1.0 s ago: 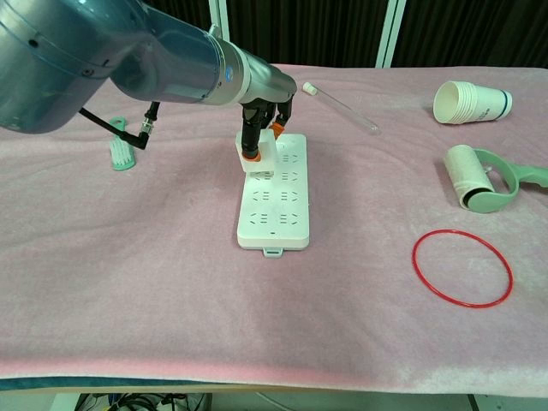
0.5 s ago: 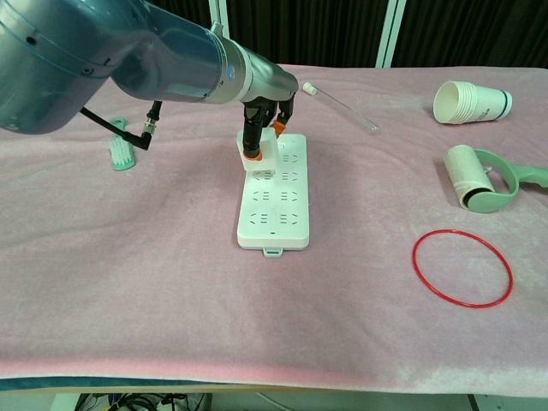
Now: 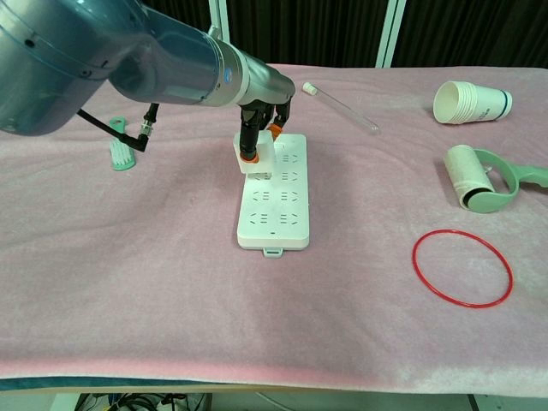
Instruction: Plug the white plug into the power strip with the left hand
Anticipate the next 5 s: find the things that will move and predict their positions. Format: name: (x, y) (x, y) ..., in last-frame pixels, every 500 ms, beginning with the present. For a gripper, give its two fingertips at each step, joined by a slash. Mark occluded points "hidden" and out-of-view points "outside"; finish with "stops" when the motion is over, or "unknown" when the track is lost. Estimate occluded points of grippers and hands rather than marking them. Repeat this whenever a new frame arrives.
black gripper with orange fingertips: (251, 161)/(271, 139) (250, 162)/(271, 140) (252, 166)/(271, 144) (250, 164)/(270, 142) (247, 164)/(268, 142) (249, 168)/(270, 146) (255, 172)/(276, 149) (259, 175)/(280, 154) (259, 181)/(279, 160) (262, 180)/(290, 149) (264, 176)/(307, 127)

